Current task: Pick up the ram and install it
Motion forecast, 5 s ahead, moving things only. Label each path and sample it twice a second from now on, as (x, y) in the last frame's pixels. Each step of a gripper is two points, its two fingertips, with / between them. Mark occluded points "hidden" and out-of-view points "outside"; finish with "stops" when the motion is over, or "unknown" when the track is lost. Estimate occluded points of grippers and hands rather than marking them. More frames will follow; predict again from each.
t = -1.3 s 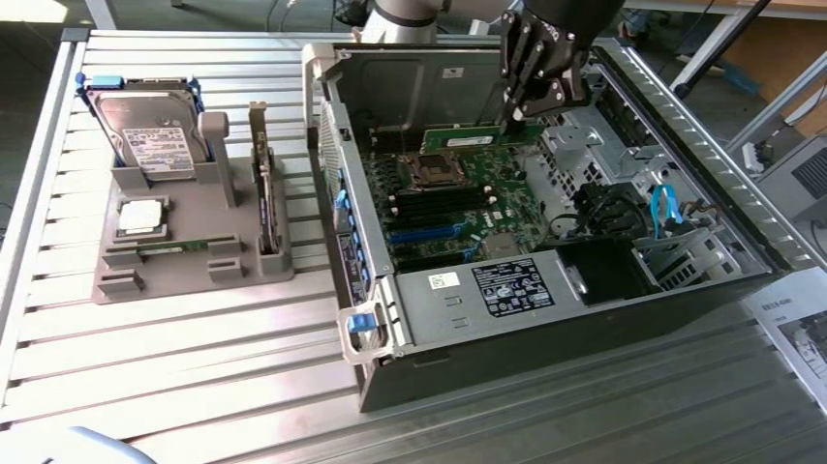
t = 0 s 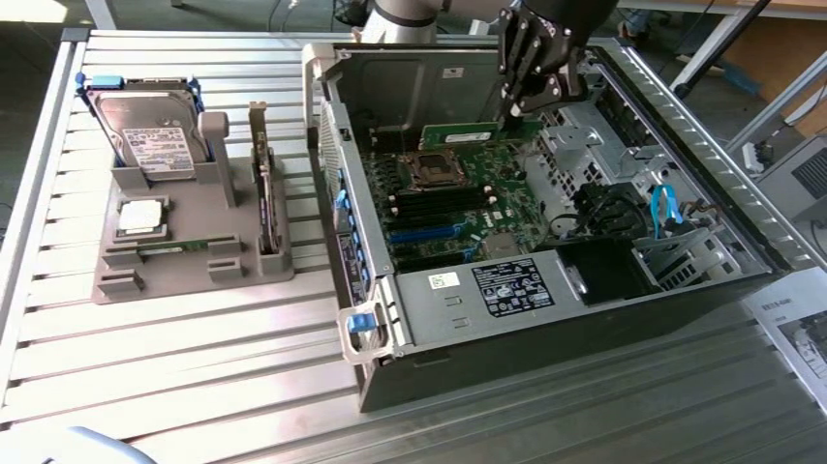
green RAM stick: (481, 131) (480, 128) (479, 125) (478, 122) (477, 119) (476, 115) stops
black robot gripper: (509, 130)/(507, 125) (507, 127)/(505, 121) (505, 123)/(503, 118) (503, 120)/(501, 114) (501, 116)/(499, 111) (499, 113)/(497, 108) stops

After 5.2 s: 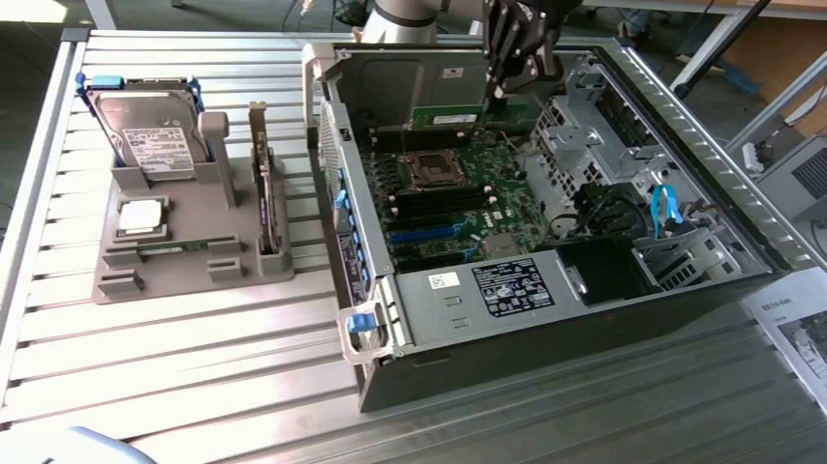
green RAM stick: (472, 115) (470, 118) (469, 121) (468, 124) (467, 125) (467, 126) (466, 127) (465, 128) (464, 130) stops
black robot gripper: (494, 112)/(491, 107) (492, 115)/(490, 110) (491, 118)/(488, 113) (490, 121)/(487, 116) (489, 122)/(487, 117) (489, 124)/(486, 118) (488, 125)/(485, 120) (487, 126)/(485, 121) (487, 128)/(485, 122) stops

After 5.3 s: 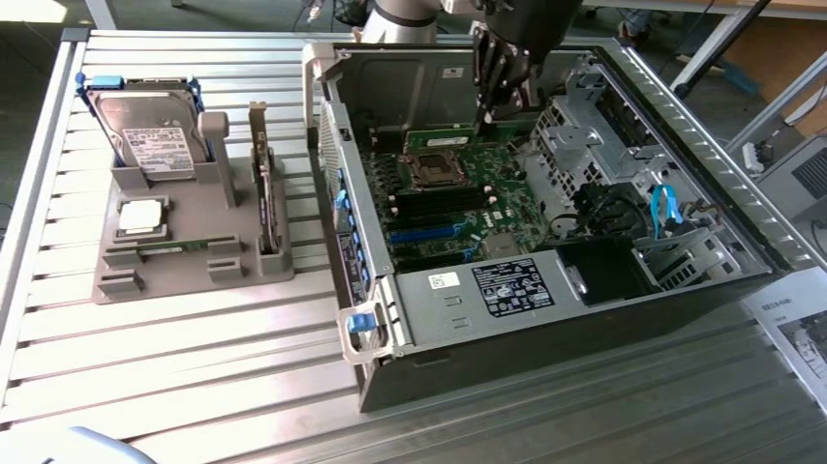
green RAM stick: (463, 137) (462, 139) (461, 141) (460, 143) (459, 146) (458, 148) (457, 151) (456, 155) (455, 158) (454, 162) (453, 165)
black robot gripper: (483, 134)/(481, 129) (482, 137)/(480, 132) (482, 139)/(479, 134) (481, 140)/(478, 135) (479, 143)/(477, 138) (478, 146)/(476, 140) (477, 148)/(474, 143) (475, 152)/(473, 147) (474, 156)/(471, 151) (472, 160)/(469, 155) (471, 163)/(468, 158)

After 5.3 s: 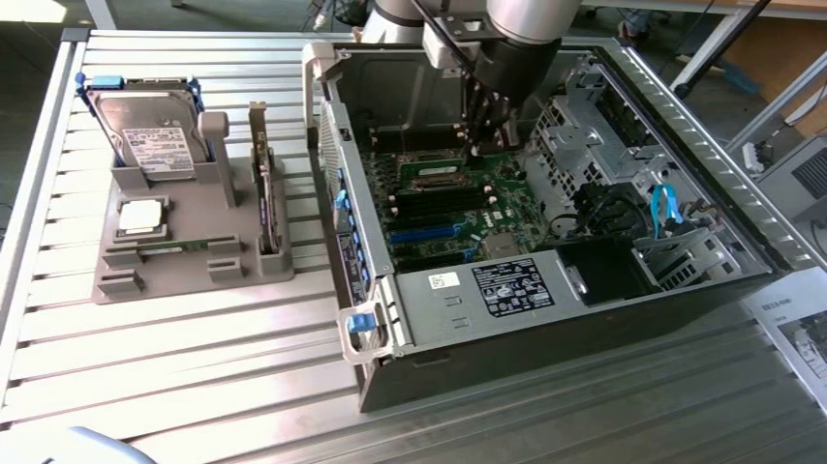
green RAM stick: (452, 166) (451, 170) (450, 174) (448, 178) (447, 180) (446, 183) (446, 185) (446, 185) (447, 186) stops
black robot gripper: (470, 165)/(468, 160) (468, 168)/(466, 163) (467, 171)/(464, 166) (465, 175)/(463, 170) (464, 178)/(462, 173) (463, 180)/(461, 175) (463, 182)/(460, 177) (463, 183)/(460, 177) (464, 183)/(461, 178) stops

